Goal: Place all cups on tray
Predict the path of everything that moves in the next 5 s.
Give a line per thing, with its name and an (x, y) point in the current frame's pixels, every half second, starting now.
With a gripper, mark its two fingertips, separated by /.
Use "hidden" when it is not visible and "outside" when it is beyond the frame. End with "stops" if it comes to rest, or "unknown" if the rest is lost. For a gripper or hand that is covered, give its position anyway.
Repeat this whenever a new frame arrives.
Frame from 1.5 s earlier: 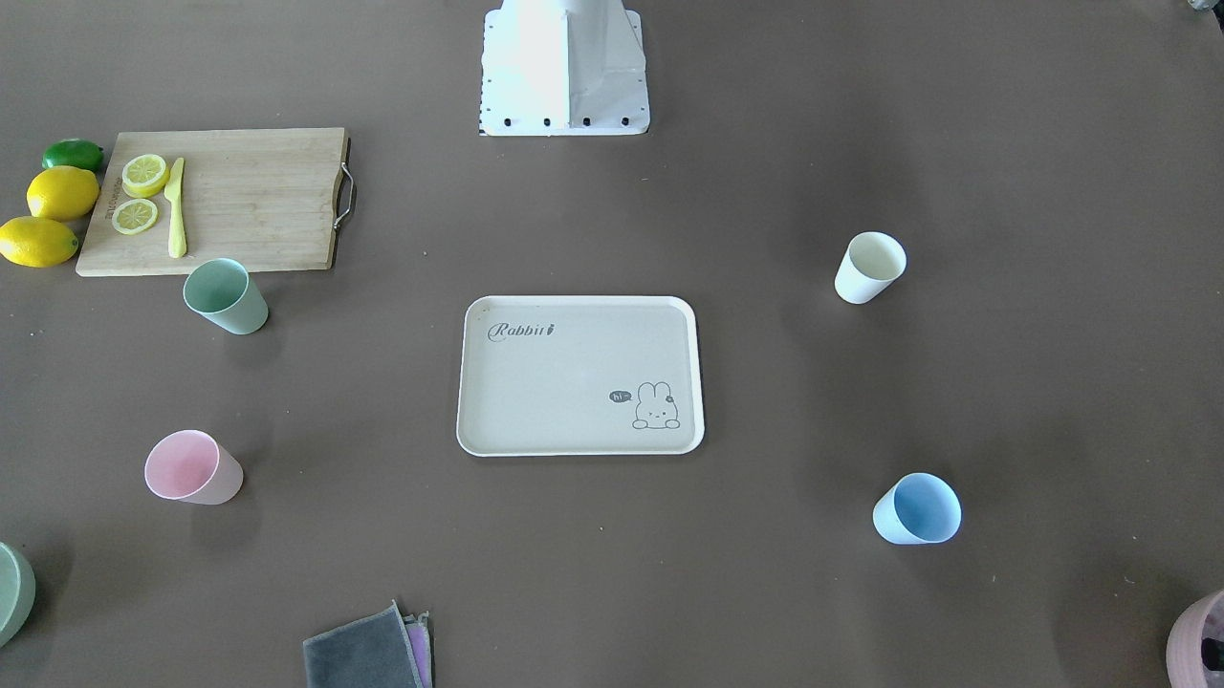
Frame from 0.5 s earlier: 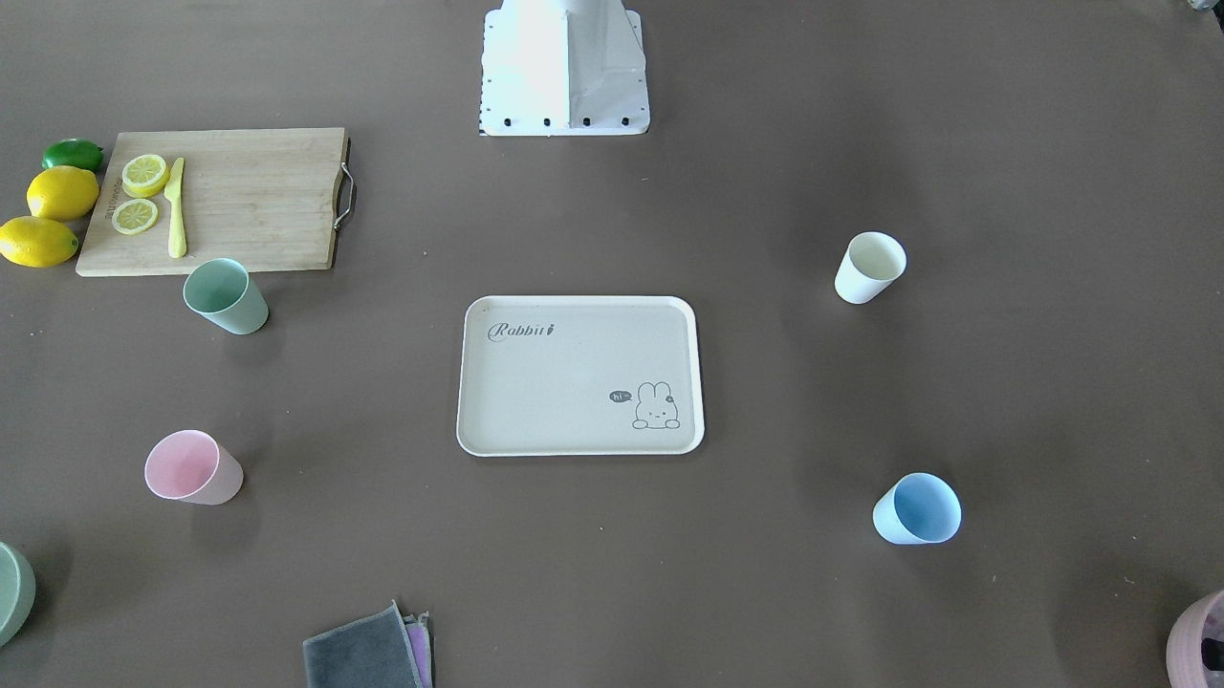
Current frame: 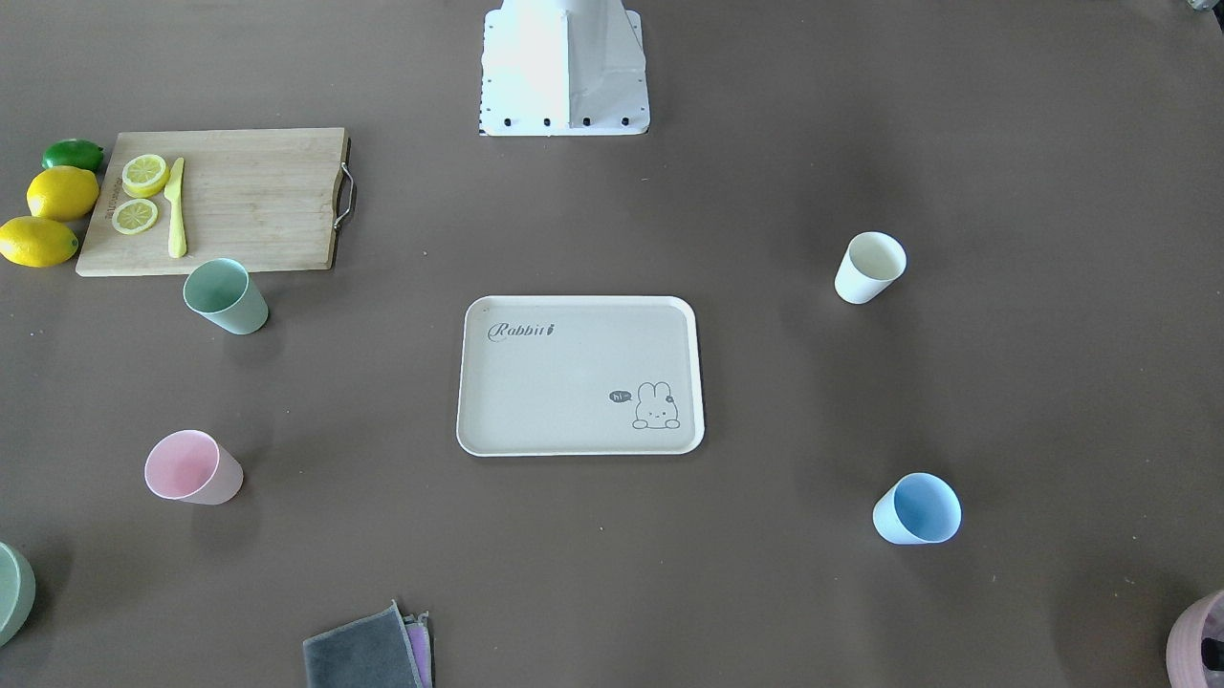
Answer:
blue cup: (916, 510) (916, 510) (916, 510) (916, 510) (916, 510) (916, 510) (916, 510) (916, 510) (916, 510) (895, 507) (863, 502)
robot's left gripper: outside outside outside outside/(1205, 306) (1145, 417)/(1068, 396) (994, 455)/(921, 442) (987, 482)/(918, 474) (1001, 501)/(937, 497) (992, 522)/(937, 519) (947, 513)/(909, 509) (922, 526)/(919, 526)
robot's right gripper: outside outside outside outside outside (62, 436)/outside (68, 437)/outside (64, 438)/outside stops

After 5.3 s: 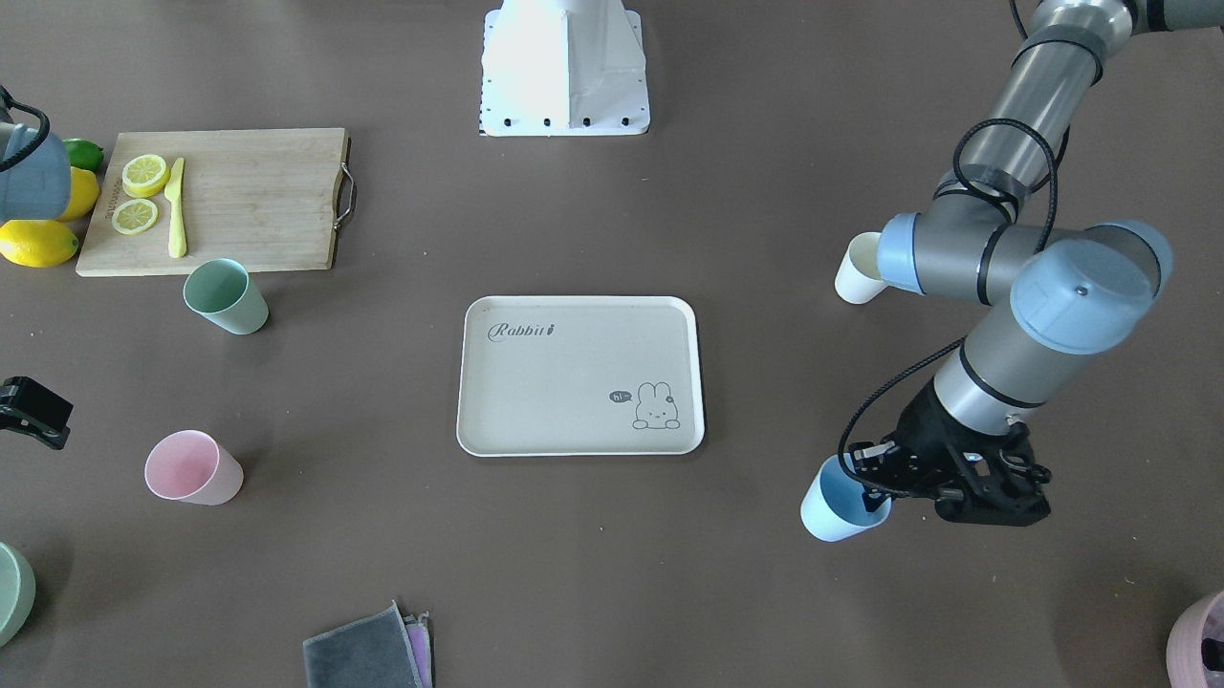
blue cup: (845, 499) (772, 466) (698, 432) (647, 409) stops
green cup: (226, 296) (226, 296) (226, 296) (226, 296) (226, 296) (226, 296) (226, 296) (226, 296) (226, 296) (245, 300) (320, 310)
robot's left gripper: (873, 508)/(871, 508) (707, 434)/(705, 433) (670, 418)/(668, 417) (670, 415)/(668, 415) (701, 418)/(649, 410) (849, 434)/(767, 417) (1019, 442)/(932, 417) (1034, 441)/(948, 416) (1029, 440)/(943, 415) (1026, 439)/(941, 415) (1016, 438)/(932, 413)
robot's right gripper: (59, 439)/outside (59, 438)/outside (59, 439)/outside (60, 438)/outside (61, 438)/outside (107, 385)/(14, 379) (162, 299)/(78, 295) (211, 283)/(137, 281) (212, 292)/(176, 291) (210, 298)/(208, 298) (282, 312)/(280, 312)

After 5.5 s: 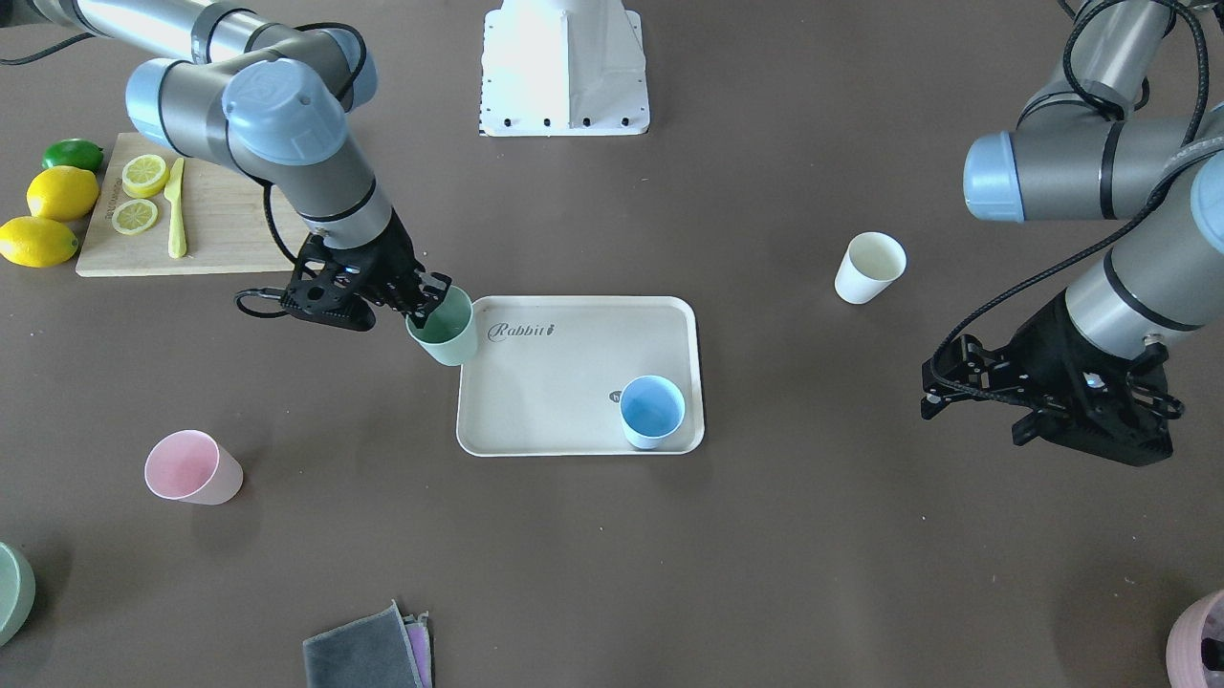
green cup: (442, 325) (487, 328) (502, 328) stops
cream white cup: (870, 268) (870, 268) (870, 268) (870, 268) (870, 268) (870, 268) (870, 268) (856, 269) (798, 276) (739, 282) (692, 295)
robot's left gripper: (1008, 436)/(924, 411) (1000, 438)/(917, 413) (998, 437)/(915, 412) (985, 392)/(906, 372) (974, 289)/(904, 273) (974, 268)/(911, 256) (950, 269)/(889, 257) (908, 275)/(870, 268) (867, 279)/(865, 278) (788, 293)/(786, 293) (681, 305)/(679, 304)
robot's right gripper: (420, 322)/(418, 322) (474, 314)/(472, 314) (497, 328)/(455, 318) (432, 366)/(359, 347) (213, 421)/(123, 409) (87, 426)/outside (70, 427)/outside (68, 428)/outside stops

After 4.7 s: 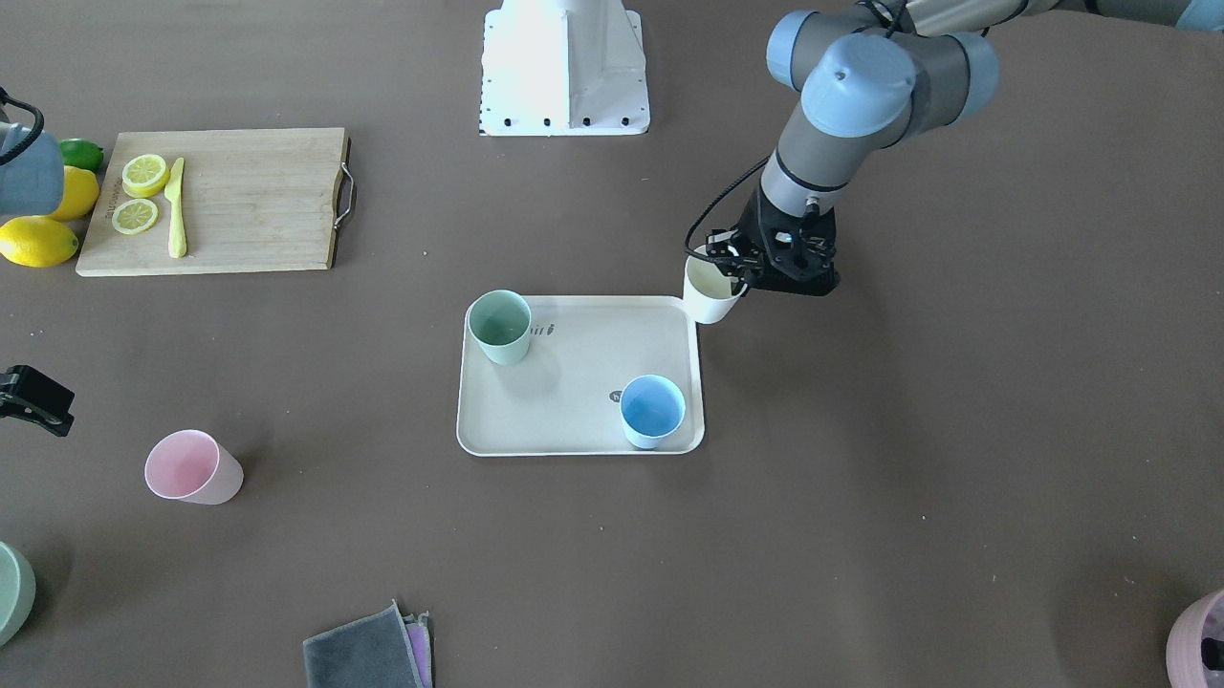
cream white cup: (713, 285) (674, 304) (639, 321) stops
pink cup: (193, 468) (193, 468) (193, 468) (193, 468) (193, 468) (193, 468) (208, 471) (225, 474) (406, 434) (497, 411) (510, 405)
robot's left gripper: (738, 292)/(736, 292) (663, 315)/(661, 315) (668, 326)/(647, 323) (794, 326)/(716, 315) (959, 320)/(872, 300) (965, 319)/(878, 299) (960, 321)/(874, 300) (957, 325)/(872, 304) (953, 327)/(869, 306) (930, 329)/(847, 309) (928, 329)/(847, 309)
robot's right gripper: (62, 427)/outside (61, 440)/outside (61, 443)/outside (81, 445)/outside (148, 449)/(64, 446) (182, 457)/(107, 454) (169, 461)/(153, 461) (229, 472)/(226, 471) (405, 431)/(403, 430) (487, 389)/(484, 388) (496, 407)/(464, 393)

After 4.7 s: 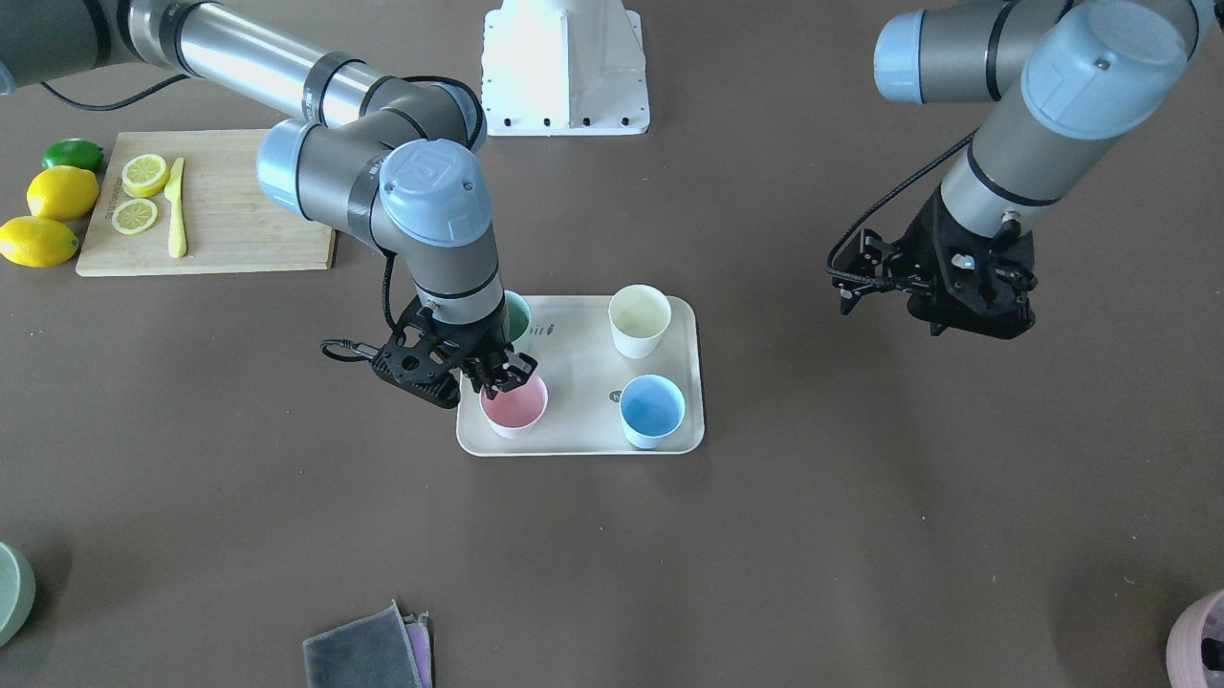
robot's left gripper: (926, 329)/(844, 309) (931, 329)/(849, 310) (1011, 336)/(925, 316) outside/(1132, 299) outside outside outside stops
robot's right gripper: (490, 392)/(482, 389) (496, 414)/(441, 391) (340, 421)/(260, 402) (42, 401)/outside outside outside outside stops

